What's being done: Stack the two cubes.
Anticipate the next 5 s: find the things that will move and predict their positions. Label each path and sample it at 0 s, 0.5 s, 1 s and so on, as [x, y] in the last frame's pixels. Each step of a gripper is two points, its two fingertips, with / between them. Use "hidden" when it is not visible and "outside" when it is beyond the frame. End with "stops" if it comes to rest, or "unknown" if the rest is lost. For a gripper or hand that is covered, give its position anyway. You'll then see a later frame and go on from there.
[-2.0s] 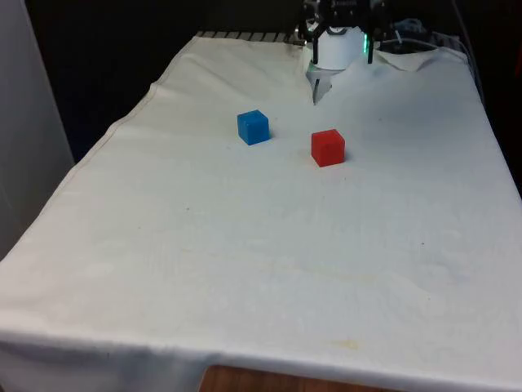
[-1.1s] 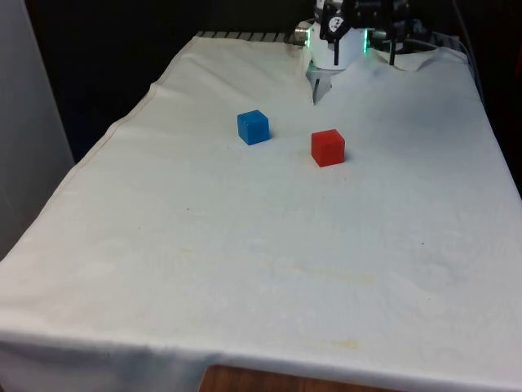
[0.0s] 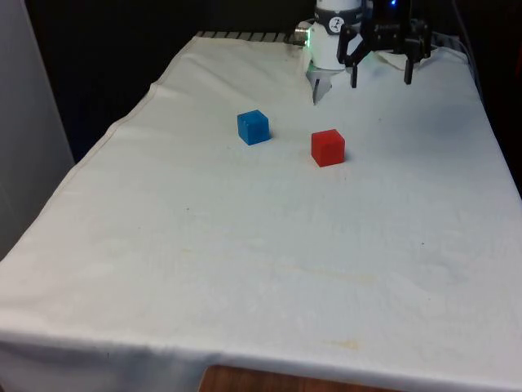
black robot gripper: [354, 87]/[408, 83] [354, 99]/[406, 93] [340, 106]/[390, 100] [327, 118]/[375, 110] [318, 130]/[365, 122] [312, 133]/[358, 125] [305, 137]/[350, 128] [301, 143]/[345, 133] [299, 148]/[343, 139] [297, 152]/[341, 142] [303, 155]/[335, 148]

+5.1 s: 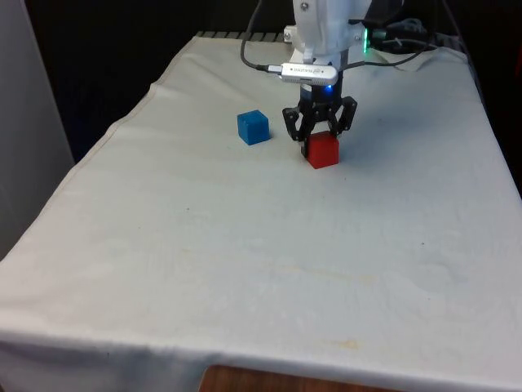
red cube: [322, 149] [323, 141] [325, 122] [326, 111] [326, 101] [322, 89] [308, 84] [293, 81] [275, 84] [259, 90] [254, 95]
black robot gripper: [305, 156]/[334, 149] [306, 147]/[335, 140] [307, 128]/[337, 121] [308, 118]/[338, 111] [307, 107]/[338, 100] [303, 96]/[334, 89] [291, 90]/[321, 84] [276, 88]/[306, 81] [259, 91]/[287, 83] [245, 97]/[271, 89] [240, 102]/[266, 95]

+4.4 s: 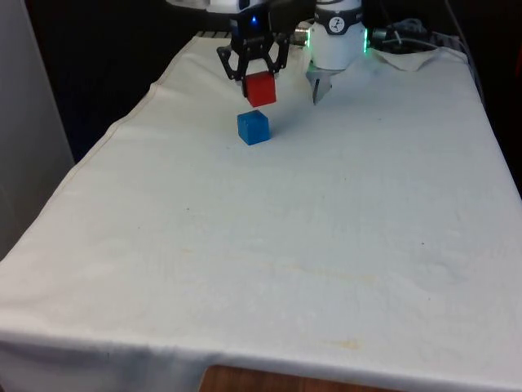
red cube: [260, 89] [255, 94] [250, 99] [251, 105] stops
black robot gripper: [245, 96]/[272, 88] [241, 101]/[267, 94] [236, 105]/[262, 99] [229, 104]/[269, 97] [226, 103]/[272, 96] [228, 102]/[275, 94] [232, 101]/[281, 94] [236, 97]/[286, 91] [241, 93]/[293, 89] [247, 91]/[300, 89] [259, 90]/[314, 87]

